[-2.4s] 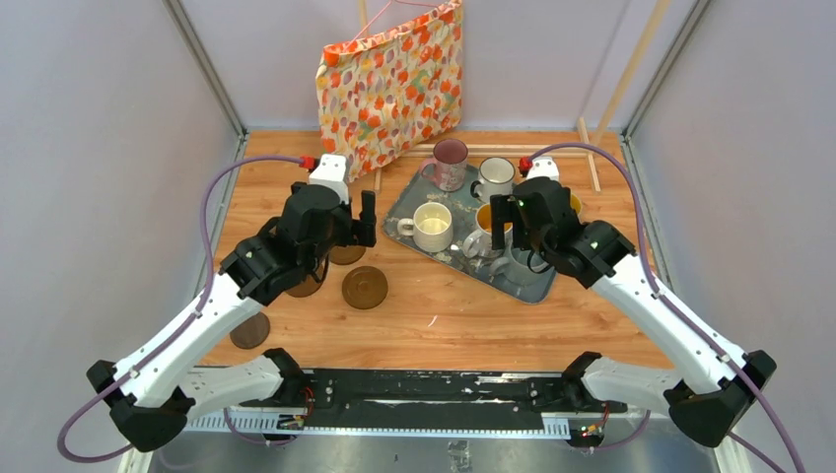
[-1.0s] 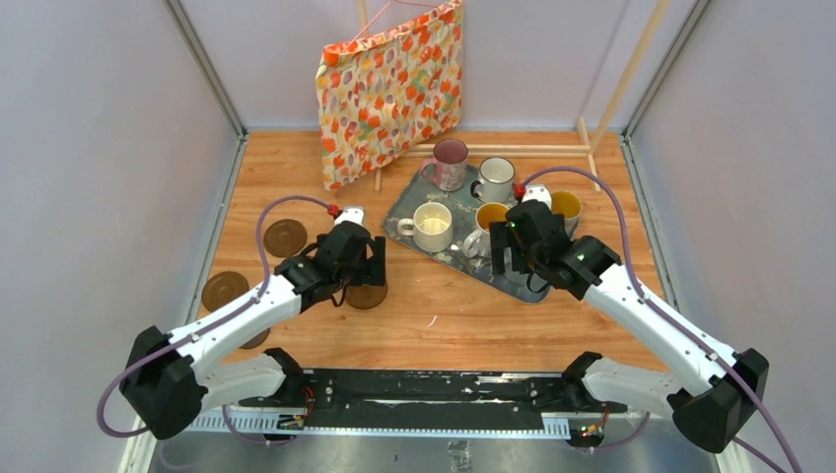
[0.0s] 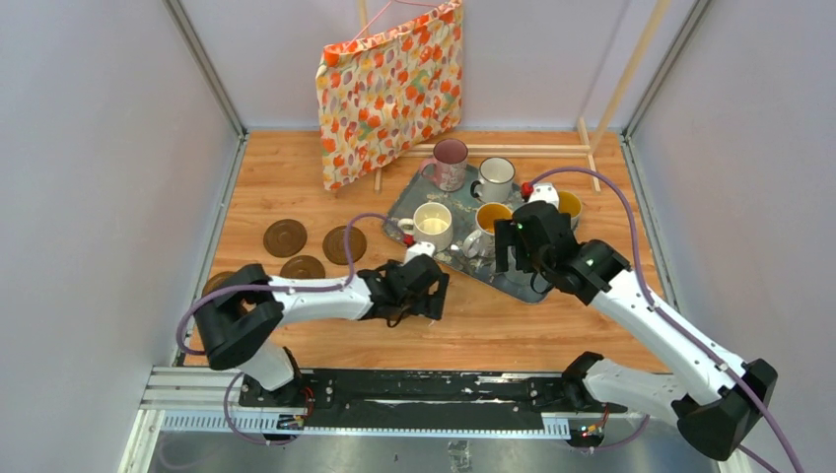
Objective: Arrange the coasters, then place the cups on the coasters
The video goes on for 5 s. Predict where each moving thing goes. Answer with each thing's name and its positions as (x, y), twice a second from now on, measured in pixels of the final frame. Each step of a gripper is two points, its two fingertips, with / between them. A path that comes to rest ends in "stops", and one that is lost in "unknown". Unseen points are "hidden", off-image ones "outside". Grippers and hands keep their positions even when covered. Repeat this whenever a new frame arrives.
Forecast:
brown wooden coaster: (409, 299) (455, 314) (455, 314) (455, 314) (455, 314) (455, 314) (455, 314) (473, 314) (503, 318) stops
brown wooden coaster: (345, 244) (345, 244) hidden (345, 244) (345, 246) (362, 268) (391, 303) (426, 320) (454, 323) (445, 320) (443, 318)
robot's left gripper: (406, 298)/(440, 307) (463, 313)/(498, 327) (401, 268)/(438, 274) (350, 242)/(384, 236) (347, 248)/(381, 242) (358, 264)/(392, 261) (389, 308)/(424, 314) (436, 318)/(471, 328) (459, 317)/(494, 328) (441, 313)/(476, 323) (435, 302)/(472, 313)
robot's right gripper: (501, 253)/(544, 249) (515, 253)/(559, 249) (515, 249)/(560, 245) (510, 248)/(554, 242) (509, 247)/(553, 241) (506, 258)/(549, 252) (507, 257)/(550, 251) (515, 254)/(559, 250) (522, 256)/(567, 252) stops

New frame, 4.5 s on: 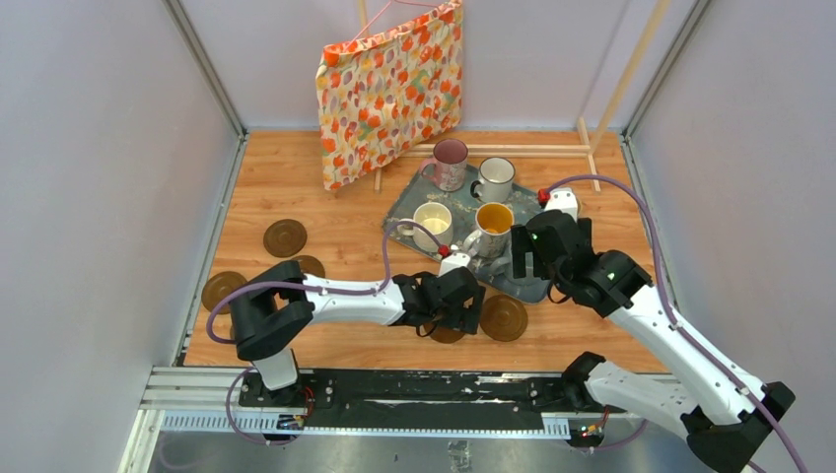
brown wooden coaster: (302, 276) (302, 276) (302, 276) (302, 276) (308, 278) (341, 293) (384, 314) (390, 322) stops
robot's left gripper: (440, 313)/(476, 323) (435, 301)/(471, 312) (355, 277)/(392, 273) (310, 273)/(344, 258) (310, 277)/(342, 260) (356, 291)/(391, 286) (386, 319)/(423, 322) (393, 326)/(430, 331) (374, 291)/(412, 290) (308, 254)/(342, 239) (293, 233)/(322, 215)

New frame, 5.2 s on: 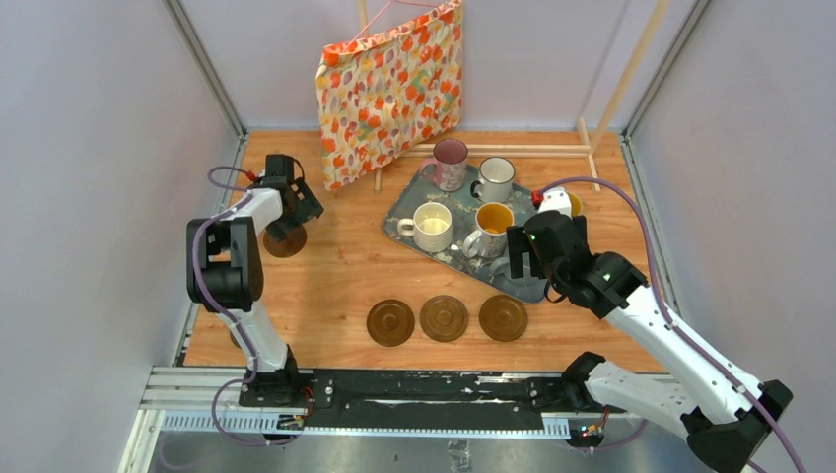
brown wooden coaster: (285, 238) (293, 250) (310, 280) (324, 309) (324, 319) stops
small dark flat coaster: (249, 329) (249, 329) (249, 329) hidden hidden hidden hidden (249, 329) (259, 318) (284, 291) (299, 268)
robot's left gripper: (288, 236)/(316, 216) (295, 248)/(321, 226) (316, 281)/(346, 263) (328, 310)/(361, 297) (331, 321)/(366, 310) (334, 323)/(369, 313) (331, 316)/(368, 305) (267, 303)/(295, 275) (255, 321)/(274, 287) (291, 283)/(315, 256) (304, 226)/(330, 204)
robot's right gripper: (518, 256)/(562, 249) (517, 255)/(561, 248) (510, 257)/(553, 249) (500, 263)/(541, 253) stops

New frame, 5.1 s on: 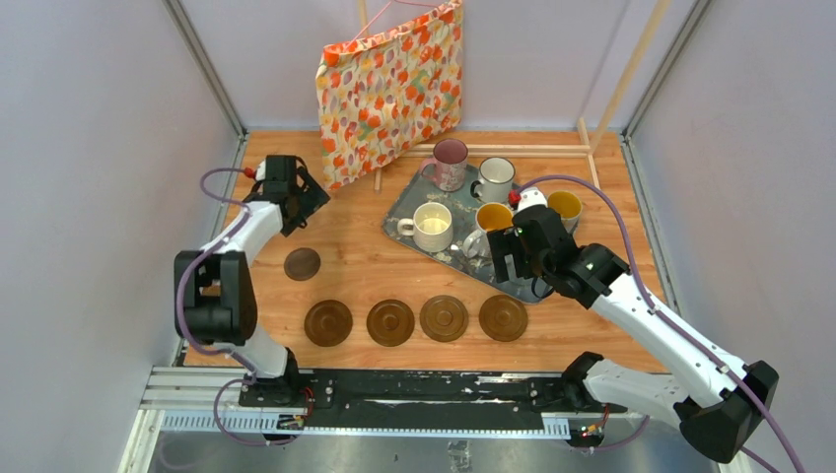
brown wooden coaster: (225, 291) (225, 291) (225, 292) (231, 295) (251, 309) (267, 314) stops
small dark flat coaster: (302, 264) (302, 264) (302, 264) (302, 264) (302, 264) (302, 264) (302, 264) (302, 264) (302, 264) (296, 266) (283, 270)
robot's left gripper: (296, 225)/(322, 201) (231, 279)/(246, 244) (230, 303)/(241, 268) (240, 307)/(249, 271) (269, 312)/(282, 277) (275, 327)/(292, 291) (259, 308)/(281, 277) (274, 267)/(305, 246) (322, 247)/(356, 236) (332, 250)/(364, 240) (300, 260)/(331, 243)

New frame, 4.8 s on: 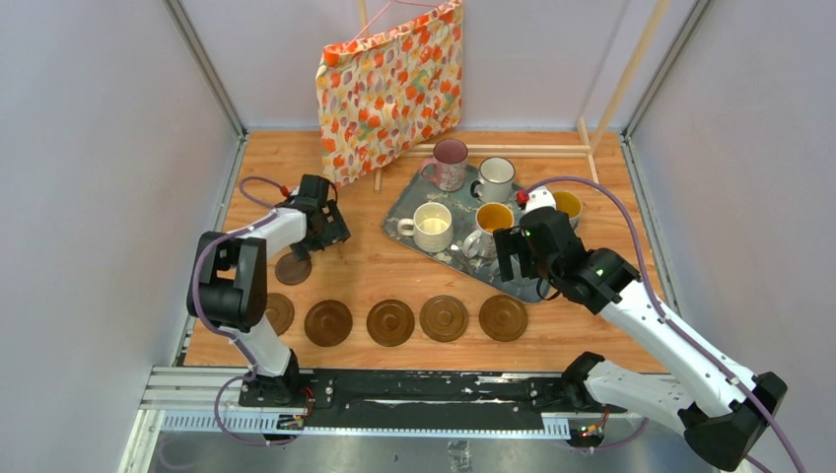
small dark flat coaster: (293, 268) (262, 276) (234, 283) (230, 284) (230, 284) hidden hidden hidden hidden hidden hidden
robot's left gripper: (311, 256)/(342, 241) (277, 272)/(306, 251) (251, 288)/(276, 261) (246, 274)/(270, 245) (244, 271)/(266, 242) (233, 280)/(251, 250) (229, 296)/(244, 263) (217, 288)/(234, 255) (221, 311)/(235, 277) (224, 322)/(237, 287) (219, 329)/(233, 294)

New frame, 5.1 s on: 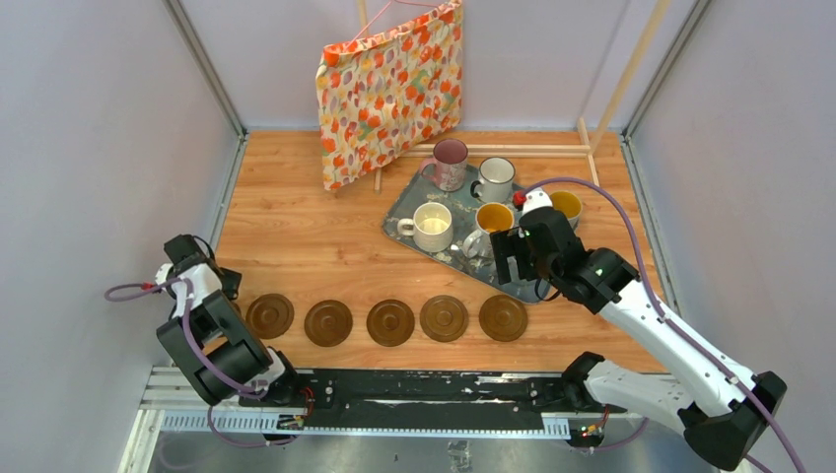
robot's left gripper: (218, 328)/(233, 293) (220, 294)/(241, 261) (286, 242)/(322, 228) (367, 235)/(403, 242) (461, 255)/(491, 280) (499, 262)/(520, 288) (500, 264)/(513, 282) (498, 264)/(505, 275) stops
robot's right gripper: (499, 263)/(539, 251) (499, 263)/(539, 251) (507, 259)/(550, 250) (522, 255)/(566, 250) (545, 244)/(593, 244) (562, 245)/(611, 247) (569, 246)/(619, 249) stops

